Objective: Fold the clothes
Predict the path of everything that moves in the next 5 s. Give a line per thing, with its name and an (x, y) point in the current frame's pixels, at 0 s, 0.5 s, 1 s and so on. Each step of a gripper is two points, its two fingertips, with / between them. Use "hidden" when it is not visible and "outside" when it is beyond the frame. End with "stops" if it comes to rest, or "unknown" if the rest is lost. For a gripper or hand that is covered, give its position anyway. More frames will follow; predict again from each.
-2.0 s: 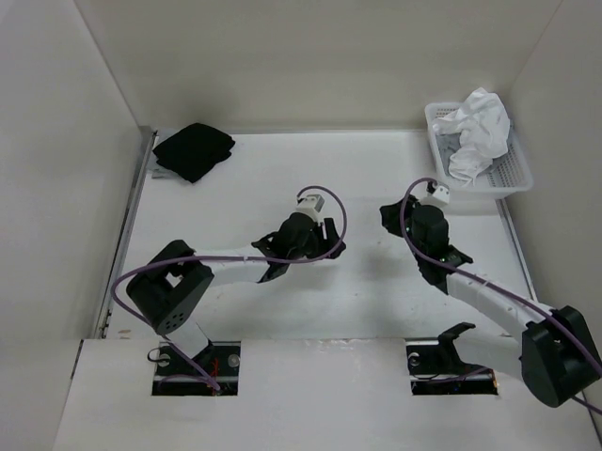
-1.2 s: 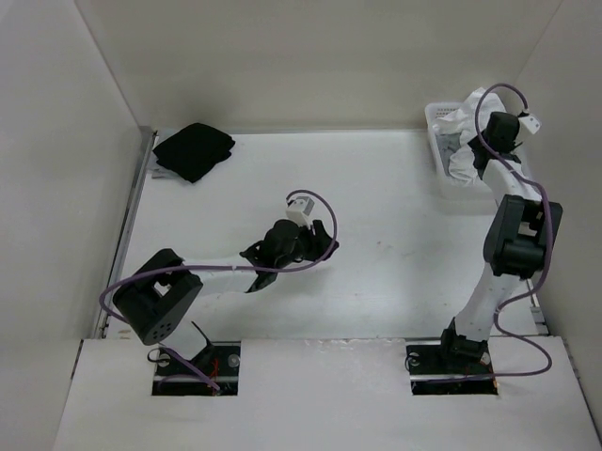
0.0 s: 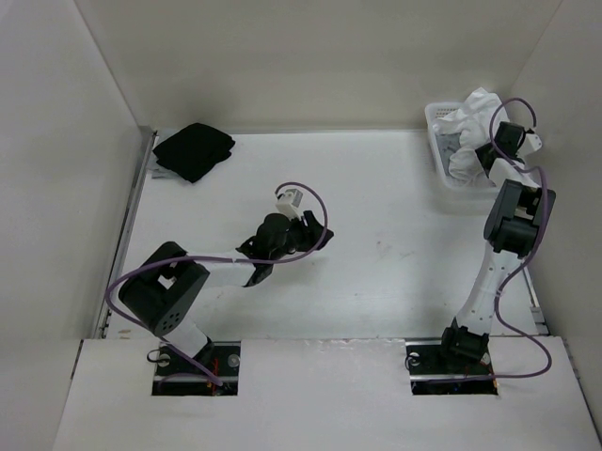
white tank top: (477, 133) (473, 128) (417, 174) (322, 251) (315, 243) (317, 244) (319, 246) (325, 248) (318, 216) (316, 197) (330, 226)
robot's left gripper: (321, 232)/(332, 233) (320, 233)/(331, 233) (289, 201)/(300, 200) (262, 221)/(272, 218) (266, 251)/(277, 249) (259, 250)/(271, 248) (259, 250)/(271, 248) (261, 258)/(273, 256) (283, 270)/(292, 270) (274, 190)/(276, 190) (240, 192)/(243, 191)
robot's right gripper: (484, 154)/(487, 160) (487, 131)/(487, 131) (465, 110)/(465, 110) (332, 182)/(339, 186) (330, 229)/(335, 230) (329, 264)/(338, 263) (339, 261)/(339, 261) (382, 253)/(382, 253) (380, 251)/(380, 251) (366, 190)/(366, 190) (366, 207)/(366, 207)

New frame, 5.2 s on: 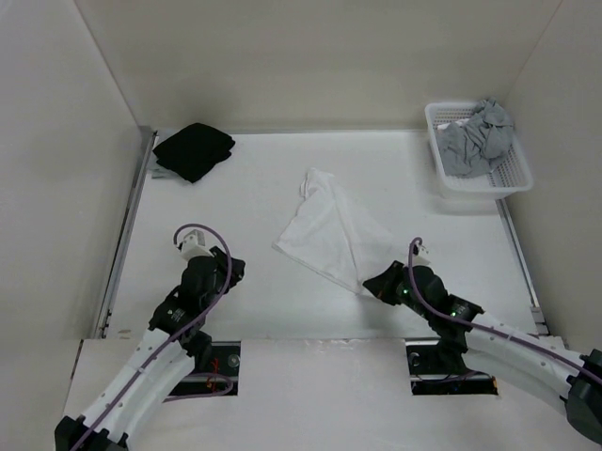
white tank top: (334, 235) (334, 235) (334, 235) (333, 235) (328, 238) (326, 240) (326, 239) (321, 232) (307, 211) (319, 145) (314, 170)
robot's left gripper: (236, 266)/(243, 262) (260, 253)/(275, 249) (269, 241)/(281, 237) (273, 240)/(276, 239) (260, 246)/(262, 245) (259, 249)/(261, 248) (259, 247)/(261, 246) (224, 171)/(226, 170) (232, 138)/(234, 136) (234, 102)/(236, 100) (247, 228)/(249, 226)
robot's right gripper: (364, 282)/(364, 282) (369, 286)/(373, 288) (371, 288)/(378, 291) (367, 278)/(375, 282) (370, 284)/(378, 288) (365, 295)/(370, 297) (367, 296)/(367, 296) (407, 194)/(407, 194) (394, 144)/(394, 144) (389, 90)/(389, 90) (366, 234)/(366, 234)

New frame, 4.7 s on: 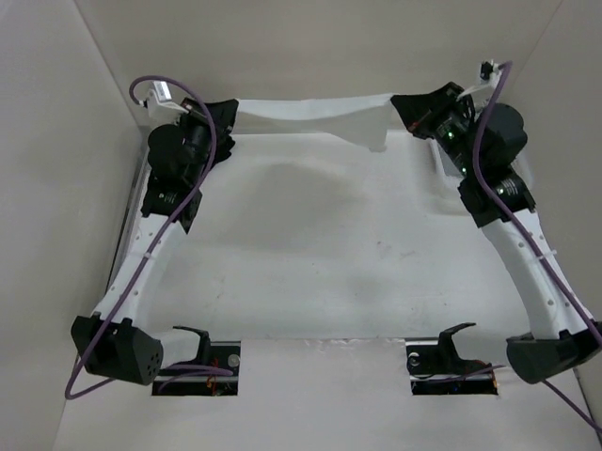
white tank top: (325, 117) (307, 208) (301, 246) (302, 226) (302, 214) (302, 214) (302, 214) (302, 214) (302, 216) (296, 269) (311, 252)
robot's left gripper: (235, 102)/(236, 101) (246, 242)/(247, 241) (242, 261)/(243, 260) (242, 199)/(243, 197) (236, 188)/(243, 180) (235, 242)/(243, 234) (240, 242)/(246, 236) (243, 238)/(246, 236) (244, 226)/(246, 225) (230, 223)/(231, 222) (248, 221)/(250, 219)
robot's right gripper: (394, 96)/(394, 96) (366, 258)/(366, 258) (352, 292)/(352, 292) (365, 208)/(365, 208) (349, 183)/(357, 190) (359, 240)/(364, 243) (357, 242)/(363, 246) (356, 242)/(356, 242) (357, 234)/(357, 234) (374, 245)/(374, 245) (373, 218)/(373, 218)

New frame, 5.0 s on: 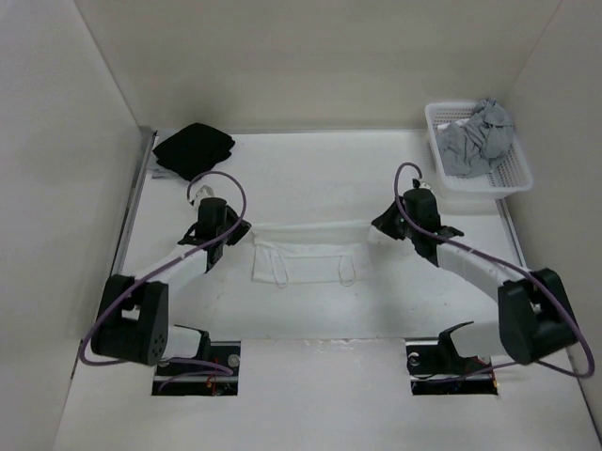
white tank top: (311, 252) (311, 255) (310, 258) (309, 261) (309, 261) (309, 261) (309, 261) (310, 261) (330, 257) (318, 256) (306, 259)
robot's left gripper: (247, 225)/(249, 223) (245, 228)/(246, 226) (243, 261)/(245, 260) (239, 263)/(243, 260) (263, 243)/(267, 241) (248, 243)/(252, 240) (245, 234)/(250, 231) (261, 235)/(266, 232) (284, 241)/(290, 239) (270, 230)/(275, 228) (260, 234)/(265, 231)
robot's right gripper: (373, 221)/(373, 221) (376, 238)/(376, 238) (368, 270)/(368, 270) (369, 273)/(373, 275) (360, 244)/(360, 244) (369, 241)/(369, 241) (366, 250)/(376, 256) (359, 261)/(359, 261) (376, 241)/(376, 241) (304, 241)/(304, 241) (287, 254)/(291, 254)

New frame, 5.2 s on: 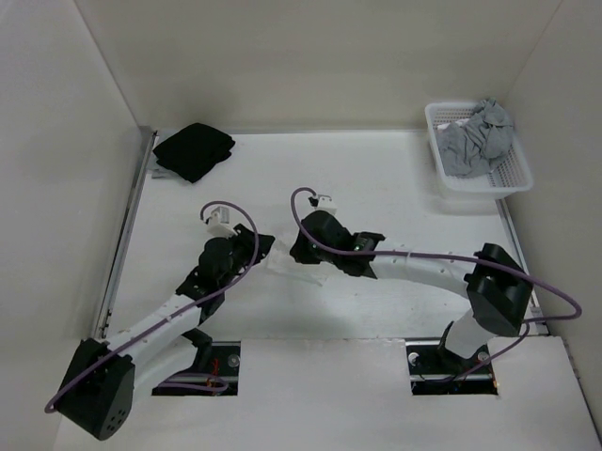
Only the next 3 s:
robot's left gripper: (268, 238)/(272, 236) (281, 249)/(284, 248) (275, 261)/(279, 259) (272, 255)/(276, 253) (261, 245)/(268, 242) (245, 249)/(257, 244) (237, 252)/(248, 246)
robot's right gripper: (292, 250)/(292, 250) (288, 249)/(288, 249) (286, 236)/(286, 236) (295, 230)/(295, 230) (310, 246)/(310, 246) (322, 224)/(328, 226) (366, 225)/(374, 228)

